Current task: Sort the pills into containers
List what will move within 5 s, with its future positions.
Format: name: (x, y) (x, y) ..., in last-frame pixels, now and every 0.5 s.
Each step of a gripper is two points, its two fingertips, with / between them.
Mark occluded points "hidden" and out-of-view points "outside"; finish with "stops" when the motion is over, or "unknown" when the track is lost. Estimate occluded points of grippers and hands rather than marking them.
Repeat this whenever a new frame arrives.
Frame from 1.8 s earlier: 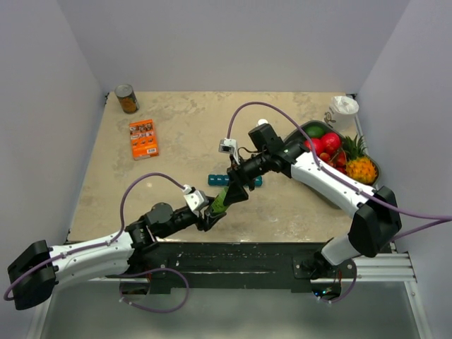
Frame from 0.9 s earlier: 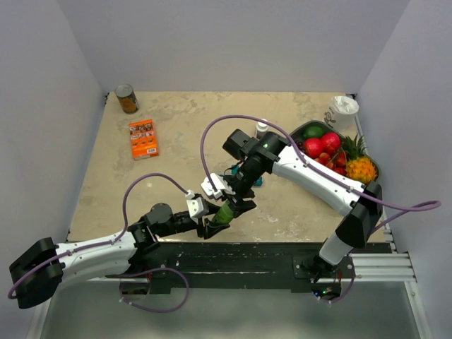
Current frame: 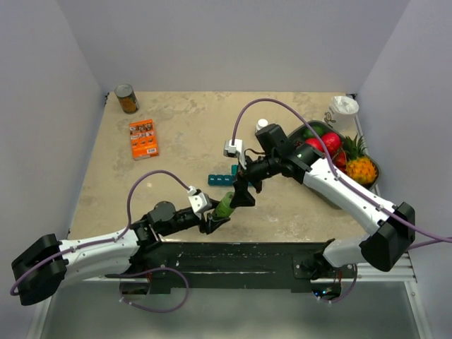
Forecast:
green pill bottle: (225, 207) (224, 206) (224, 214) (225, 217) (225, 209) (224, 205) (226, 205) (227, 214) (227, 219) (223, 215) (216, 208)
green bottle cap: (231, 197) (231, 196) (229, 204) (228, 209) (228, 200) (227, 195) (229, 196) (229, 204) (232, 208) (240, 205) (249, 202)
robot's left gripper: (224, 204)/(230, 217) (224, 202)/(231, 214) (228, 215)/(231, 229) (227, 213)/(231, 228) (225, 206)/(231, 219) (226, 202)/(232, 214) (225, 201)/(232, 213) (231, 216)/(234, 230) (232, 212)/(235, 227) (228, 214)/(232, 228) (216, 202)/(223, 214)
robot's right gripper: (230, 206)/(233, 184) (228, 203)/(230, 192) (232, 220)/(224, 208) (237, 220)/(224, 201) (233, 212)/(227, 187) (226, 208)/(227, 184) (227, 205)/(226, 192) (233, 222)/(224, 210) (235, 216)/(225, 204) (242, 209)/(234, 196) (251, 210)/(249, 198)

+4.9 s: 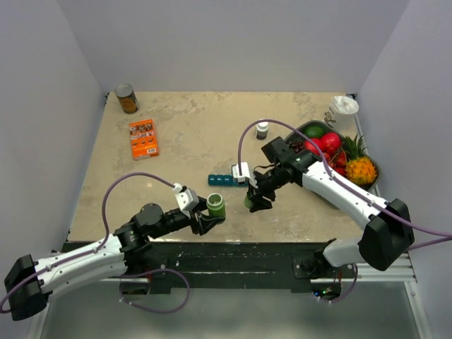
green bottle cap: (249, 202) (251, 207) (253, 212) stops
robot's left gripper: (218, 204)/(224, 216) (212, 202)/(220, 213) (209, 204)/(218, 213) (208, 203)/(217, 212) (212, 199)/(221, 208) (219, 205)/(225, 217) (223, 204)/(229, 215) stops
robot's right gripper: (250, 209)/(248, 197) (251, 215)/(249, 203) (251, 219)/(249, 205) (252, 219)/(249, 198) (230, 198)/(225, 173) (230, 212)/(220, 189) (224, 214)/(217, 197) (222, 211)/(217, 199) (221, 211)/(216, 199) (222, 211)/(218, 199) (224, 213)/(217, 197)

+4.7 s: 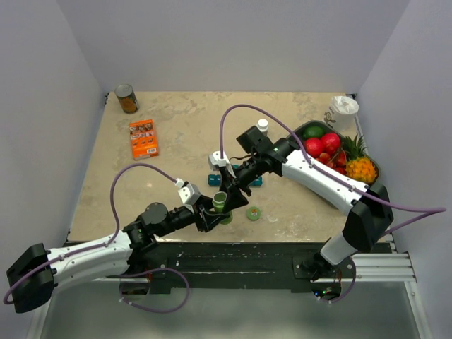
green pill bottle: (222, 208) (221, 205) (217, 196) (212, 184) (211, 176) (212, 170) (211, 168) (211, 172) (214, 172) stops
robot's left gripper: (223, 202)/(229, 213) (222, 201)/(228, 211) (217, 192)/(225, 201) (210, 179)/(219, 183) (211, 173)/(219, 176) (213, 169)/(220, 171) (212, 167)/(219, 169) (204, 167)/(216, 173) (206, 165)/(216, 169) (207, 166)/(216, 169) (210, 166)/(218, 170)
robot's right gripper: (223, 211)/(218, 199) (226, 213)/(218, 192) (230, 194)/(226, 169) (225, 191)/(223, 165) (219, 193)/(219, 171) (214, 191)/(213, 174) (213, 188)/(212, 177) (215, 190)/(213, 179) (217, 191)/(215, 180) (219, 193)/(216, 180) (216, 192)/(212, 177)

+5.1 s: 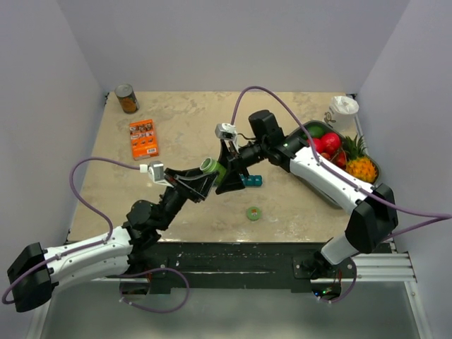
green pill bottle: (217, 173) (214, 173) (214, 173) (229, 173) (246, 160) (259, 141) (272, 123) (273, 140) (273, 158) stops
robot's left gripper: (210, 166)/(217, 170) (206, 165)/(213, 170) (207, 165)/(213, 170) (193, 171)/(208, 184) (190, 169)/(211, 189) (193, 181)/(210, 202) (202, 187)/(214, 211) (202, 182)/(210, 206) (212, 167)/(216, 189) (216, 169)/(220, 186) (217, 176)/(219, 186)
robot's right gripper: (216, 192)/(212, 178) (214, 188)/(210, 178) (214, 186)/(210, 178) (227, 181)/(225, 171) (251, 183)/(251, 169) (253, 164)/(257, 151) (256, 140)/(258, 124) (273, 151)/(275, 133) (267, 170)/(269, 157) stops

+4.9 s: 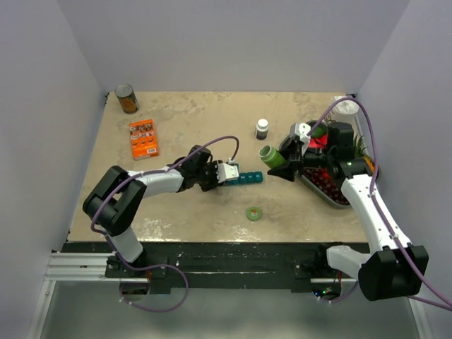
green pill bottle: (273, 158) (273, 158) (267, 163) (249, 181) (240, 183) (237, 183) stops
teal weekly pill organizer: (236, 179) (236, 187) (225, 186) (222, 186) stops
robot's left gripper: (216, 176)/(218, 185) (214, 187)/(218, 197) (201, 190)/(209, 202) (191, 168)/(210, 187) (156, 162)/(182, 171) (145, 161)/(172, 167) (143, 161)/(170, 166) stops
robot's right gripper: (268, 170)/(270, 158) (268, 170)/(271, 157) (264, 175)/(267, 163) (251, 194)/(251, 181) (243, 193)/(244, 181) stops

